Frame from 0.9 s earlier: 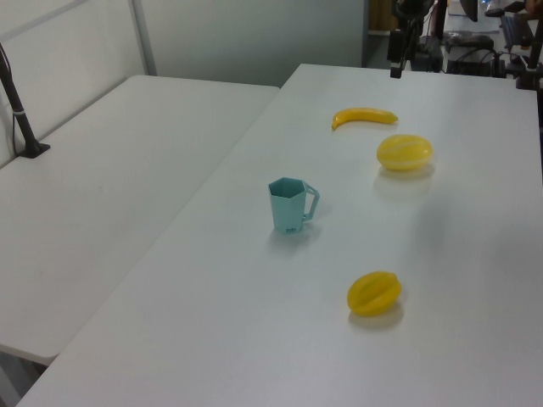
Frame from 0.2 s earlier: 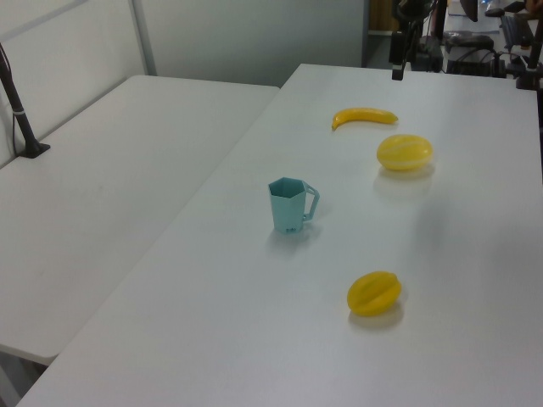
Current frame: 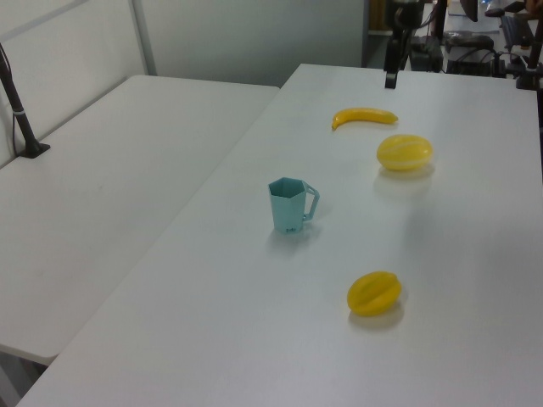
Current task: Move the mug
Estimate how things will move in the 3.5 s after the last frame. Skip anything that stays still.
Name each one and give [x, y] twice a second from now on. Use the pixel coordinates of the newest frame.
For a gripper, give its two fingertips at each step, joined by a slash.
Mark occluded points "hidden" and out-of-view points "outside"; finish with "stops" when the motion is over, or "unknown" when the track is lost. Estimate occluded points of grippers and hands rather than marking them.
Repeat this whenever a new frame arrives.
teal hexagonal mug: [291, 204] [291, 204] [291, 204] [284, 202] [316, 192] [371, 182] [375, 177] [388, 183]
gripper: [398, 71]/[390, 89] [342, 143]/[340, 165] [317, 189]/[316, 210] [306, 200]/[306, 206] [319, 194]/[318, 200] [396, 176]/[395, 182] [400, 175]/[398, 181] [418, 169]/[412, 189]

